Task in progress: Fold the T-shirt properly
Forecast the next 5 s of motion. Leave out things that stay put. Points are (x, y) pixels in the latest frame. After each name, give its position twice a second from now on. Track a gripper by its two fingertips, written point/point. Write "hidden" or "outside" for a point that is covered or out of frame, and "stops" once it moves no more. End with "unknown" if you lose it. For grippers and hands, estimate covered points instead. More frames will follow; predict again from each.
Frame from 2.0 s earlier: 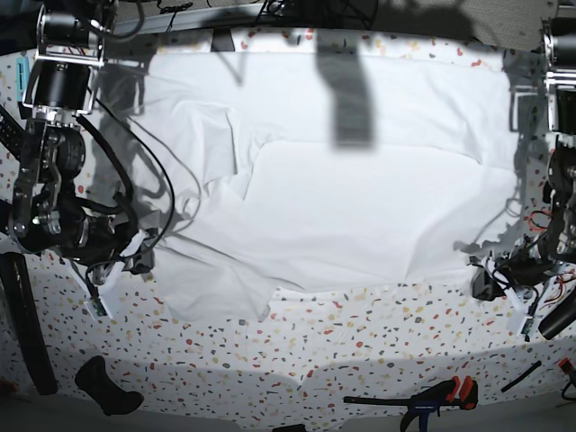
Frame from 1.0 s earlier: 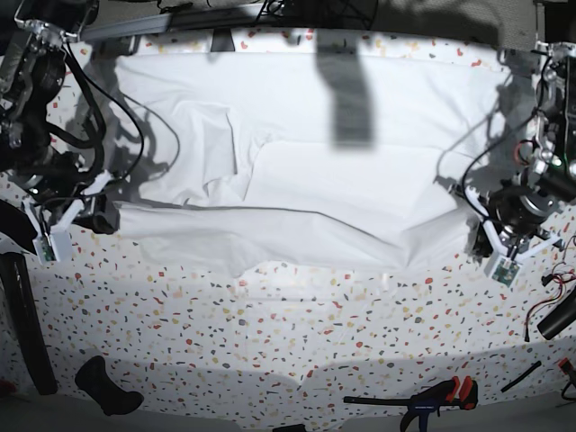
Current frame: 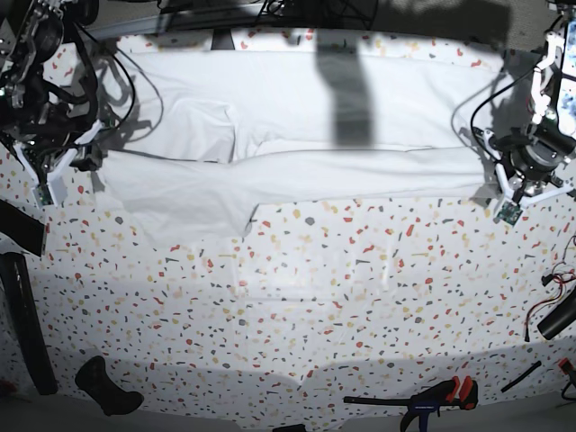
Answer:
white T-shirt: (294, 133) (294, 131) (294, 131) (294, 131) (294, 131) (294, 131) (295, 131) (301, 124) (301, 113) stops
robot's left gripper: (498, 195)/(496, 194) (500, 177)/(498, 176) (503, 181)/(487, 171) (508, 183)/(491, 174) (507, 184)/(490, 176) (507, 184)/(490, 176) (508, 184)/(491, 175) (508, 184)/(491, 176) (507, 185)/(490, 177) (495, 180)/(494, 180) (489, 187)/(475, 180)
robot's right gripper: (100, 181)/(99, 181) (111, 176)/(109, 177) (124, 210)/(101, 222) (84, 277)/(65, 275) (157, 266)/(141, 264) (180, 257)/(179, 256) (196, 241)/(194, 242) (208, 100)/(206, 102) (158, 66)/(156, 68) stops

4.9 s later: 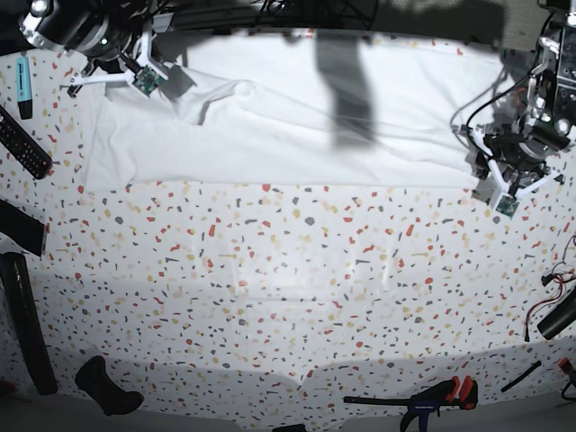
robot's left gripper: (491, 189)/(473, 179) (484, 186)/(479, 183) (480, 187)/(480, 187) (484, 155)/(483, 154) (503, 188)/(488, 181) (496, 181)/(482, 174) (483, 187)/(481, 186) (469, 126)/(467, 124) (511, 108)/(509, 107) (515, 110)/(514, 108) (517, 106)/(515, 105)
robot's right gripper: (158, 66)/(156, 69) (158, 66)/(156, 69) (158, 66)/(156, 69) (158, 67)/(156, 69) (158, 66)/(156, 69) (158, 66)/(156, 69) (158, 66)/(156, 69) (157, 66)/(155, 68) (145, 66)/(144, 68) (157, 80)/(155, 83) (149, 146)/(147, 148)

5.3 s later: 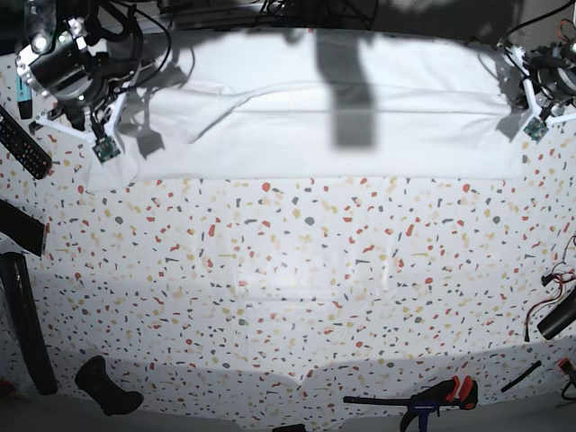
white T-shirt: (301, 108) (301, 107) (301, 106) (304, 123) (308, 144) (314, 162) (331, 168) (332, 169) (333, 169) (333, 169) (328, 171)
robot's left gripper: (517, 105)/(516, 103) (538, 103)/(520, 90) (543, 144)/(522, 133) (477, 130)/(456, 121) (475, 160)/(458, 155) (477, 171)/(461, 167) (517, 185)/(494, 181) (561, 224)/(533, 220) (560, 212)/(534, 208) (549, 176)/(531, 181) (532, 169)/(523, 173)
robot's right gripper: (113, 131)/(110, 132) (105, 120)/(87, 132) (131, 172)/(111, 181) (188, 123)/(171, 134) (177, 167)/(161, 174) (210, 205)/(196, 211) (215, 233)/(201, 241) (218, 245)/(202, 257) (250, 115)/(236, 133) (262, 37)/(248, 56) (263, 38)/(249, 57)

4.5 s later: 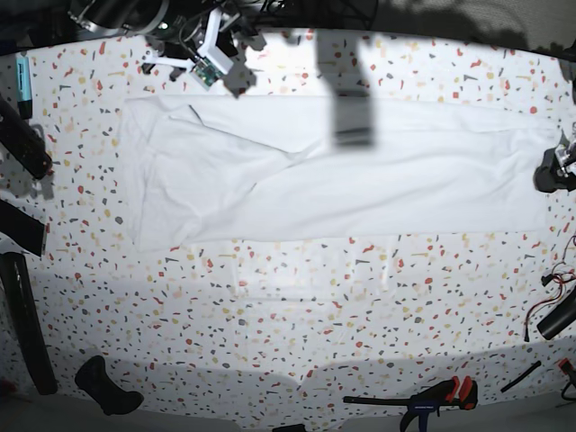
white T-shirt: (333, 169) (328, 171) (323, 172) (308, 176) (284, 180) (262, 180) (253, 180) (252, 179) stops
robot's left gripper: (549, 176)/(531, 181) (532, 169)/(523, 173) (525, 191)/(523, 191) (484, 206)/(482, 206) (450, 230)/(447, 228) (372, 217)/(369, 216) (346, 212)/(343, 211) (346, 212)/(342, 210) (281, 198)/(270, 190) (281, 199)/(265, 183) (283, 197)/(262, 177)
robot's right gripper: (262, 37)/(248, 56) (263, 38)/(249, 57) (265, 37)/(251, 56) (281, 31)/(268, 51) (282, 32)/(269, 52) (282, 33)/(269, 53) (282, 33)/(269, 52) (282, 33)/(269, 53) (282, 42)/(269, 62) (230, 111)/(201, 141) (94, 194)/(60, 200)

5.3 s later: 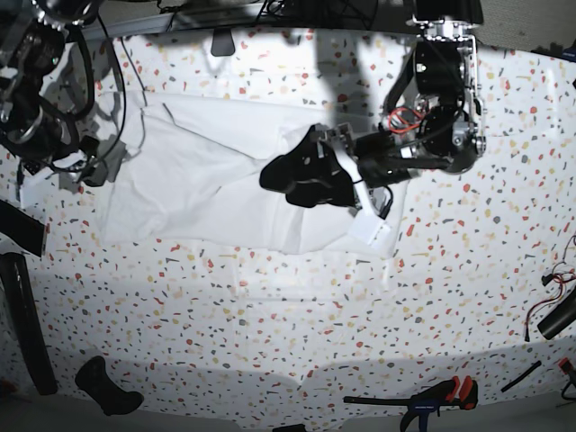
white T-shirt: (250, 175) (251, 175) (255, 175) (258, 176) (292, 198) (335, 225) (364, 226) (373, 221) (385, 211) (392, 205) (392, 205)
robot's left gripper: (283, 197)/(262, 177) (327, 187)/(302, 166) (307, 174)/(284, 148) (305, 160)/(281, 135) (311, 165)/(287, 140) (302, 141)/(281, 122) (298, 121)/(277, 101) (291, 95)/(271, 75) (291, 95)/(271, 75) (283, 94)/(263, 74) (296, 130)/(270, 107)
robot's right gripper: (102, 194)/(75, 192) (110, 184)/(91, 179) (169, 173)/(154, 174) (164, 186)/(162, 187) (213, 244)/(211, 245) (276, 285)/(273, 286) (371, 282)/(368, 285) (374, 287)/(371, 289) (484, 238)/(471, 259) (432, 313)/(411, 331) (388, 351)/(367, 363)

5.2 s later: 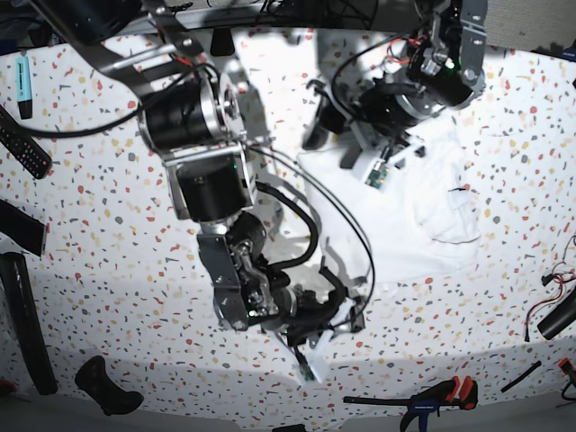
white T-shirt: (392, 205) (394, 200) (389, 212) (349, 195) (309, 178) (300, 182) (313, 200) (323, 214) stops
robot's left gripper: (332, 169)/(301, 151) (394, 180)/(364, 167) (402, 197)/(377, 176) (337, 168)/(318, 140) (341, 171)/(321, 145) (351, 173)/(332, 147) (379, 183)/(359, 157) (390, 238)/(369, 212) (415, 261)/(392, 244) (493, 124)/(470, 112) (506, 18)/(487, 8)
robot's right gripper: (380, 332)/(361, 342) (373, 239)/(357, 251) (370, 125)/(356, 145) (361, 57)/(349, 80) (354, 89)/(340, 116) (293, 85)/(280, 106) (281, 108)/(266, 131) (272, 166)/(253, 192) (175, 164)/(151, 182) (134, 46)/(110, 61) outside

